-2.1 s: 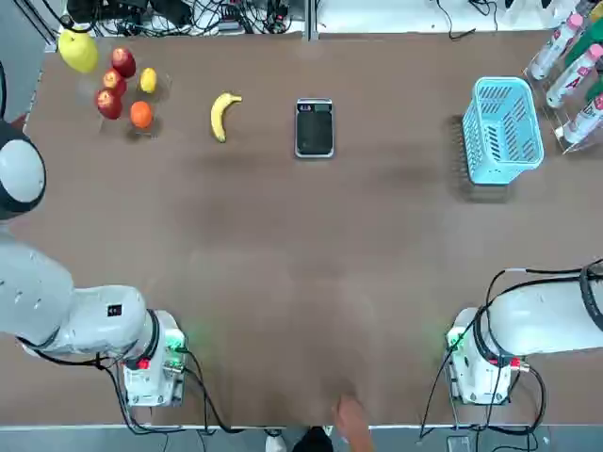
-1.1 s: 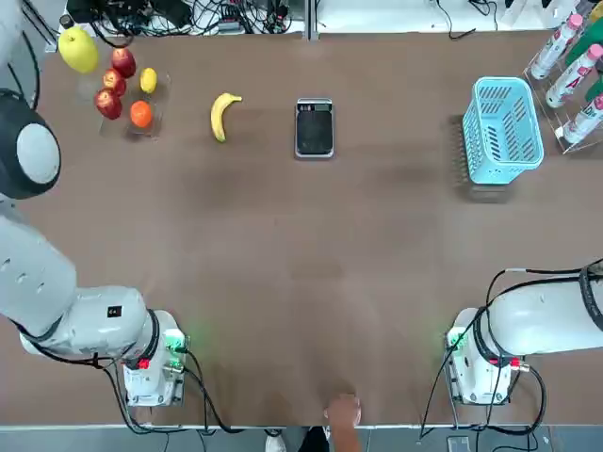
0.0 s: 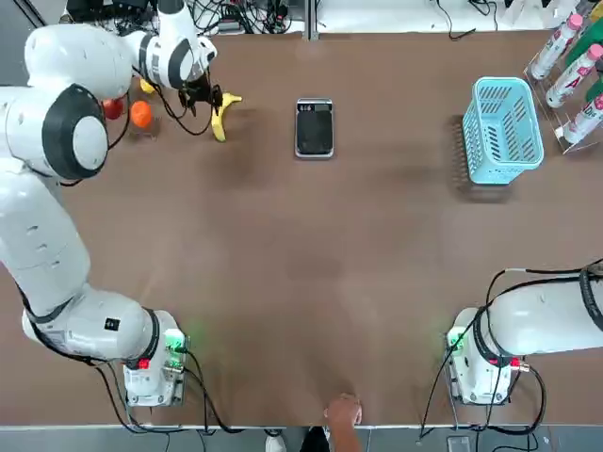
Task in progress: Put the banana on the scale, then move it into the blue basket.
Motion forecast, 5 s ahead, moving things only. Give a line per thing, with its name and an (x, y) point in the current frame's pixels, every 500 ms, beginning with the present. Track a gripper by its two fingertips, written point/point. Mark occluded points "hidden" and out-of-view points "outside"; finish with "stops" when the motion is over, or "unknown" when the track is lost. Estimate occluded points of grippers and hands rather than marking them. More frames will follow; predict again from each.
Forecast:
yellow banana: (221, 115) (221, 115) (221, 114) (229, 99) (253, 85) (301, 111) (311, 121) (316, 129) stops
left gripper: (194, 115)/(218, 112) (201, 119)/(224, 117) (207, 119)/(223, 117) (218, 102)/(231, 99) (241, 88)/(256, 84) (289, 114)/(305, 111) (299, 125)/(314, 122) (304, 135)/(321, 129) (293, 125)/(320, 112) (253, 65)/(280, 49) outside
right gripper: (508, 8)/(545, 8) (508, 6)/(545, 6) (510, 5)/(547, 4) (512, 4)/(548, 3) (512, 4)/(548, 3) (512, 4)/(548, 3) (512, 4)/(548, 3) (512, 4)/(548, 3) (512, 4)/(548, 3) outside (381, 46)/(403, 34)

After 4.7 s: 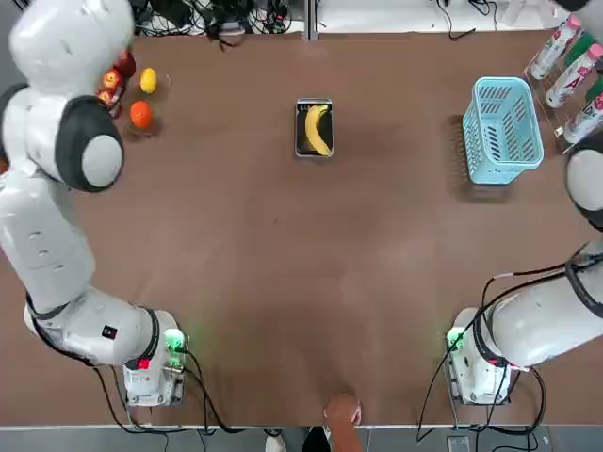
yellow banana: (316, 130) (316, 130) (316, 130) (316, 130) (316, 130) hidden hidden (420, 58) (500, 68) (519, 98) (505, 128)
right gripper: outside (381, 46)/(403, 34) (329, 88)/(351, 82) (300, 120)/(322, 118) (304, 130)/(323, 127) (307, 126)/(320, 123) (333, 94)/(346, 90) (409, 59)/(421, 53) (487, 70)/(499, 62) (506, 98)/(517, 90) (503, 101)/(524, 95)

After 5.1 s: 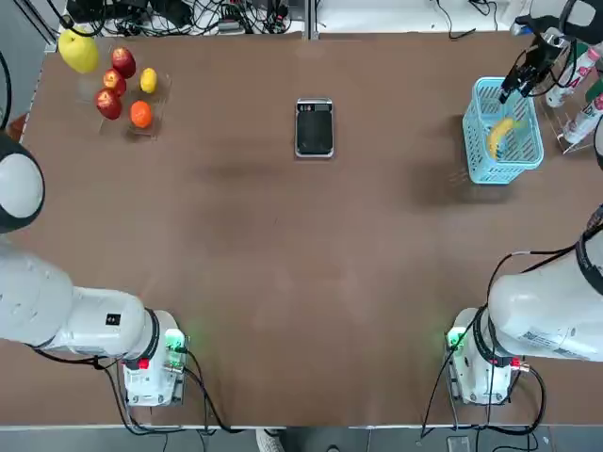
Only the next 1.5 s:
yellow banana: (500, 135) (484, 127) hidden hidden
right gripper: (501, 101)/(525, 95) (485, 56)/(514, 49) (502, 24)/(535, 21) (512, 6)/(548, 4)

